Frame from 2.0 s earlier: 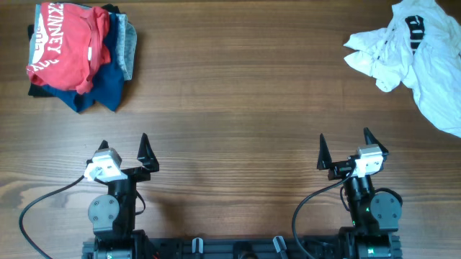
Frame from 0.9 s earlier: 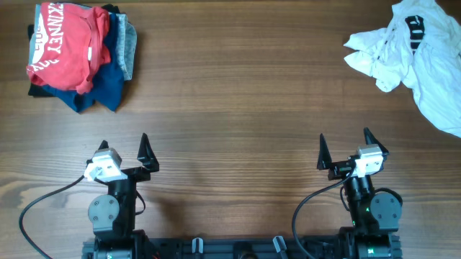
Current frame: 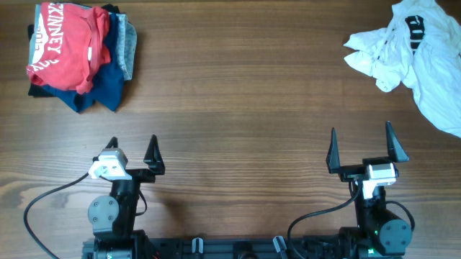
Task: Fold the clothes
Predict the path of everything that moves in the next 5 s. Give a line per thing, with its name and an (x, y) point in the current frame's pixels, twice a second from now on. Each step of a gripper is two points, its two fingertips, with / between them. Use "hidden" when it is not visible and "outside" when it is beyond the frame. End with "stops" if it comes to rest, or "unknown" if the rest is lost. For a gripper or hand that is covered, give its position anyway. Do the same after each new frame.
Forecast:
robot's left gripper: (117, 138)/(155, 137) (104, 126)/(145, 123) (102, 75)/(142, 67) (157, 80)/(182, 73) (175, 49)/(206, 48) (201, 47)/(235, 52) stops
robot's right gripper: (334, 129)/(384, 122) (336, 87)/(389, 73) (312, 35)/(351, 20) (311, 39)/(345, 29) (385, 40)/(418, 51) (387, 54)/(412, 65) (381, 61)/(394, 68) (384, 65)/(384, 66) (381, 53)/(397, 62) (377, 51)/(392, 59) (380, 63)/(380, 63)

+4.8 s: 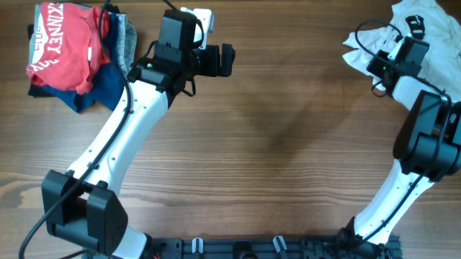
white t-shirt with black print: (419, 60) (417, 60) (395, 76) (337, 95) (331, 97) (273, 71) (254, 76) (252, 91) (253, 102) stops
robot's left gripper: (199, 50)/(234, 55) (196, 48)/(231, 52) (151, 28)/(190, 28) (118, 41)/(157, 35) (115, 47)/(154, 40) (114, 47)/(154, 40) (115, 47)/(154, 40) (117, 48)/(156, 42) (208, 70)/(243, 86) (271, 95)/(297, 117) (285, 104)/(310, 127)
robot's right gripper: (379, 59)/(381, 60) (385, 51)/(385, 51) (321, 35)/(321, 35) (213, 82)/(213, 82) (225, 66)/(225, 66) outside outside outside outside outside outside

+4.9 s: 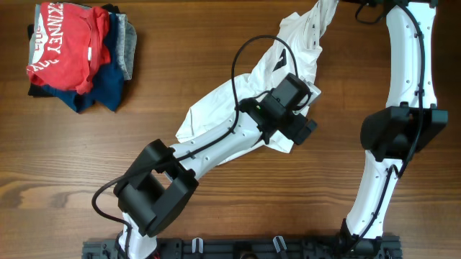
white t-shirt with black print: (256, 101) (256, 101) (254, 93) (251, 81) (253, 71) (344, 72) (386, 84) (324, 75) (265, 73) (254, 85) (267, 89)
robot's left gripper: (284, 104)/(309, 127) (287, 108)/(307, 131) (286, 119)/(296, 133) (272, 112)/(272, 112) outside outside outside (106, 6)/(123, 5) (80, 12)/(99, 9) (110, 16)/(134, 14) (196, 54)/(218, 58)
robot's right gripper: outside outside outside outside outside outside outside outside (205, 21)/(205, 21) (297, 9)/(297, 9) (295, 0)/(296, 0)

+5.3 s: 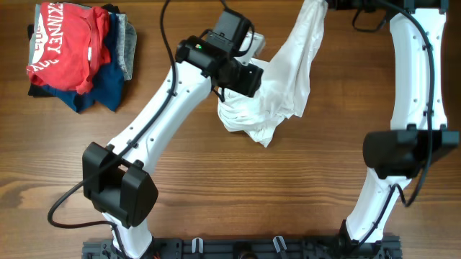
white t-shirt with black print: (271, 86) (269, 88) (268, 89) (268, 89) (254, 67) (243, 54) (251, 77) (252, 95) (234, 105) stops
robot's left gripper: (239, 77)/(259, 85) (263, 87)/(283, 99) (266, 107)/(284, 121) (261, 108)/(261, 108) (227, 73)/(227, 73) (186, 27)/(186, 27) (181, 50)/(181, 50) (206, 70)/(206, 70) (198, 62)/(201, 63) (187, 70)/(223, 74) (166, 66)/(203, 64)
robot's right gripper: outside (313, 1)/(314, 1) (313, 0)/(315, 1) outside outside outside (380, 6)/(380, 6) (361, 25)/(361, 25) (374, 10)/(374, 10) (326, 51)/(338, 56) (264, 92)/(278, 92)

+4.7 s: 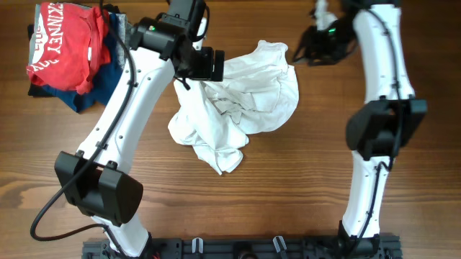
robot's left gripper: (181, 71)/(219, 73) (146, 63)/(183, 58) (134, 63)/(171, 55) (134, 63)/(171, 55) (134, 63)/(171, 56) (134, 64)/(171, 56) (134, 64)/(171, 56) (134, 63)/(171, 56) (134, 63)/(171, 56) (134, 62)/(171, 54) (149, 62)/(185, 56)
robot's right gripper: (287, 64)/(301, 66) (265, 103)/(278, 104) (266, 104)/(276, 104) (267, 105)/(277, 105) (265, 105)/(276, 106) (269, 112)/(276, 113) (269, 108)/(273, 108) (273, 102)/(279, 103) (273, 103)/(274, 103) (272, 101)/(272, 101) (326, 18)/(326, 18)

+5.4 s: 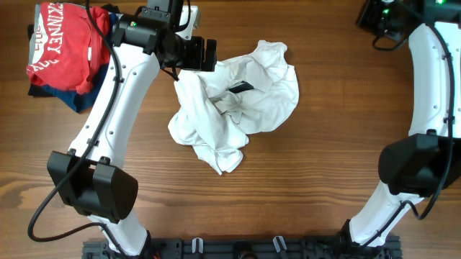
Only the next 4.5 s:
white t-shirt with black print: (232, 105) (232, 105) (232, 105) (232, 105) (232, 105) (232, 105) (236, 95) (262, 90) (279, 92) (279, 92)
robot's left gripper: (180, 58)/(216, 61) (157, 58)/(193, 50) (154, 58)/(190, 50) (154, 59)/(190, 51) (154, 59)/(190, 51) (154, 60)/(190, 51) (154, 60)/(190, 52) (202, 64)/(237, 73) (257, 78)/(286, 97) (268, 69)/(296, 86)
robot's right gripper: (357, 19)/(358, 19) (275, 55)/(294, 54) (256, 82)/(274, 81) (260, 87)/(274, 88) (258, 83)/(270, 84) (257, 80)/(258, 80) (270, 46)/(270, 46) outside outside outside

